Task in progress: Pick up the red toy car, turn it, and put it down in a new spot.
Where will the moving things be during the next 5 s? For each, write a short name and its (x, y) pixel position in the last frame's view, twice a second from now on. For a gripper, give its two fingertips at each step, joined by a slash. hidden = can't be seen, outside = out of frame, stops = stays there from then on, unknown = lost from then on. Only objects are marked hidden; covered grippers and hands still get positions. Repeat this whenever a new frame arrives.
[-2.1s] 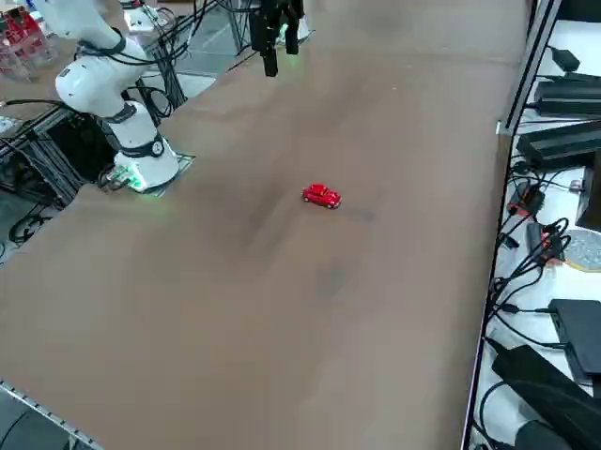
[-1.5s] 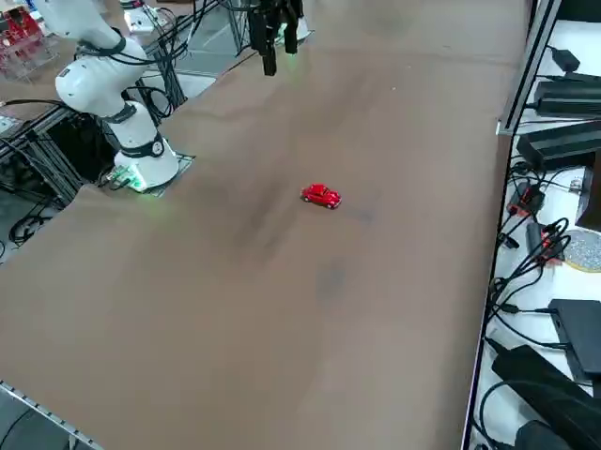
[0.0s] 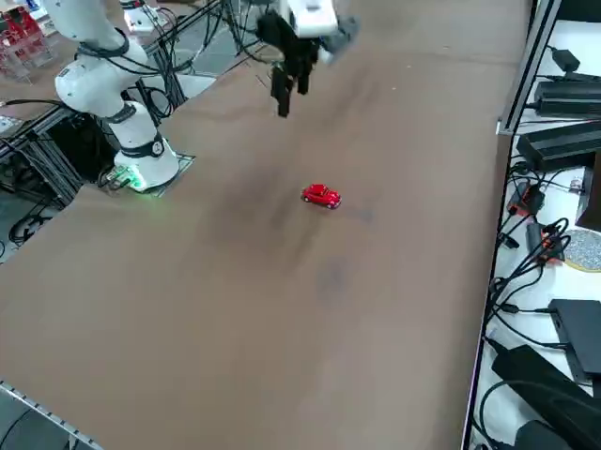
red toy car: (321, 196) (321, 196) (321, 196) (321, 196) (321, 196) (321, 196) (323, 191) (316, 178) (306, 162) (262, 232) (253, 304)
gripper: (282, 114)/(301, 92) (312, 160)/(327, 138) (317, 183)/(332, 162) (312, 192)/(327, 171) (312, 198)/(327, 177) (315, 205)/(328, 187) (320, 201)/(328, 190) (315, 181)/(325, 169) (302, 157)/(319, 148) (254, 219)/(277, 213) (245, 319)/(268, 324)

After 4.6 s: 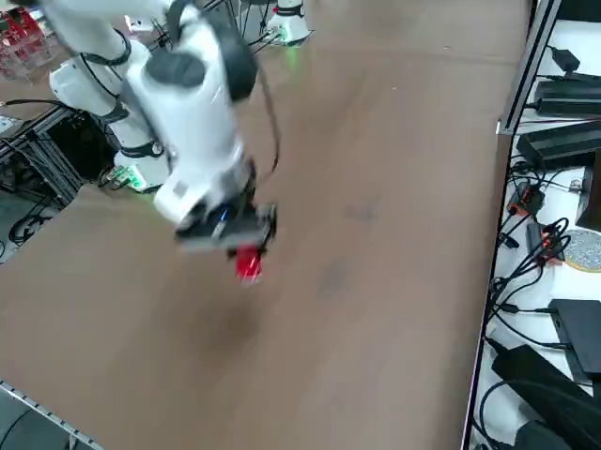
red toy car: (248, 257) (255, 319) (250, 357) (239, 368) (243, 372) stops
gripper: (240, 247)/(264, 243) (252, 332)/(275, 338) (241, 353)/(262, 362) (229, 365)/(249, 375) (234, 366)/(253, 375) (237, 371)/(256, 380) (236, 371)/(256, 379) (235, 371)/(255, 379) (226, 365)/(263, 378) (196, 313)/(241, 321) (189, 220)/(237, 205)

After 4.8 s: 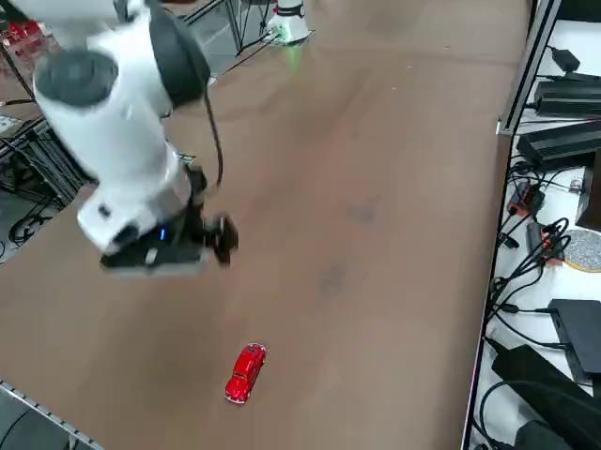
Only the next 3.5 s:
gripper: (178, 266)/(228, 264) (223, 178)/(264, 156) (305, 85)/(326, 64) (302, 71)/(319, 50) (281, 78)/(303, 57) (277, 83)/(300, 62) (279, 78)/(301, 57) (279, 78)/(301, 58)

